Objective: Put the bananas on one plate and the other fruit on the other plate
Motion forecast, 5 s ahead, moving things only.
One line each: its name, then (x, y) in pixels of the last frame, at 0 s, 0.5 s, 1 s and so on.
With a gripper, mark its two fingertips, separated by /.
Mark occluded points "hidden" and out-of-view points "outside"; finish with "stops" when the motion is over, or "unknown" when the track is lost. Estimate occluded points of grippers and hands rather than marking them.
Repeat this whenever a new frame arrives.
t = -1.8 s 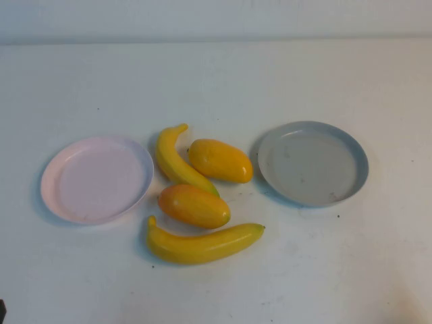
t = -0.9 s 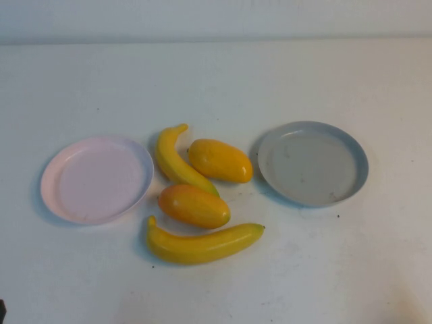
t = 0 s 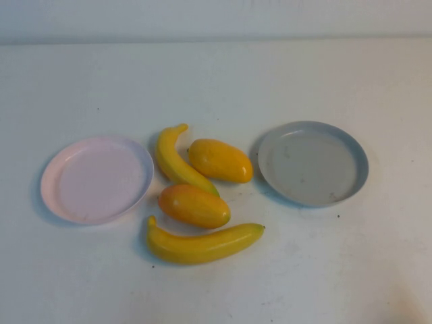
red-tinged mango: (194, 206) (194, 206) (194, 206) (194, 206) (194, 206) (194, 206) (194, 206) (195, 205) (194, 190) (153, 166) (88, 166)
robot's left gripper: outside outside outside (85, 233)/(85, 233) (168, 189)/(168, 189) (215, 171)/(212, 211) (202, 181)/(193, 221) (202, 184)/(193, 222) (195, 196)/(187, 225) (140, 145)/(158, 169) (72, 164)/(95, 179)

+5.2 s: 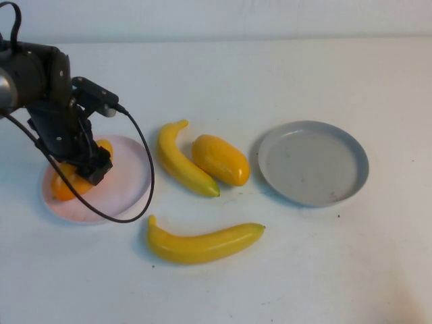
red-tinged mango: (82, 170) (68, 173) (61, 166) (61, 166) hidden hidden hidden hidden hidden hidden hidden
robot's left gripper: (71, 164)/(94, 179) (56, 148)/(94, 159) (108, 127)/(150, 132) (227, 114)/(268, 119) (224, 126)/(265, 129) (212, 138)/(252, 138) (207, 140)/(247, 139) (224, 128)/(265, 124) (225, 116)/(268, 117) (201, 145)/(243, 144) (202, 169)/(242, 169)

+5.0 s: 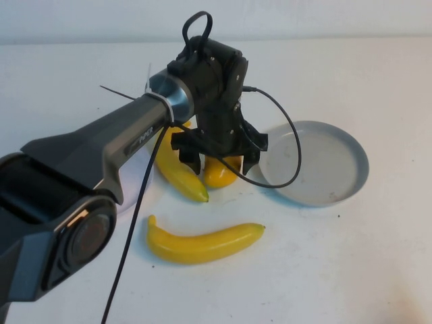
yellow mango: (222, 160) (220, 158) (234, 136) (181, 142) (110, 156) (108, 177) (110, 180) (114, 175) (118, 172) stops
robot's left gripper: (202, 169)/(242, 169) (204, 151)/(239, 158) (218, 133)/(250, 145) (197, 102)/(231, 122) (95, 139)/(131, 156) (93, 165)/(126, 181) (94, 157)/(130, 176) (107, 129)/(129, 138) (55, 144)/(56, 144) (13, 217)/(14, 217) (49, 218)/(49, 218)

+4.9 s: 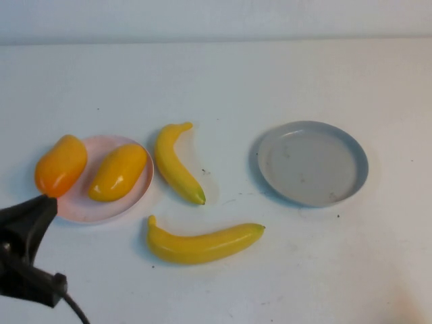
robot's left gripper: (50, 205)/(51, 205) outside outside stops
robot's right gripper: outside outside outside outside outside outside outside (406, 209)/(406, 209) (256, 252)/(259, 244) (203, 276)/(199, 242) (213, 274)/(207, 245)

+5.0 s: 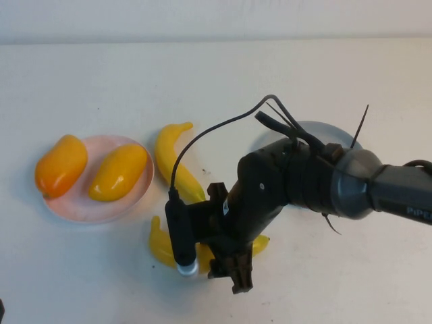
smaller yellow banana: (175, 164) (175, 164) (175, 164) (175, 164) (175, 164) (175, 164) (180, 159) (212, 143) (277, 153) (293, 158) (294, 159)
larger yellow banana: (203, 252) (228, 217) (314, 157) (323, 158) (330, 159) stops
robot's right gripper: (213, 274)/(207, 245) (214, 233)/(220, 211) (310, 166)/(329, 159) (316, 166)/(342, 160) (248, 151)/(276, 141) (172, 182)/(196, 165) (176, 193)/(193, 178) (219, 161)/(237, 154) (281, 172)/(300, 167) (287, 167)/(312, 161) (384, 197)/(385, 196)

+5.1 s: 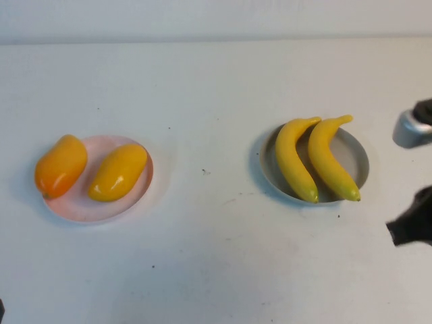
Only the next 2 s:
robot's right gripper: (405, 226)/(405, 226) outside outside outside outside

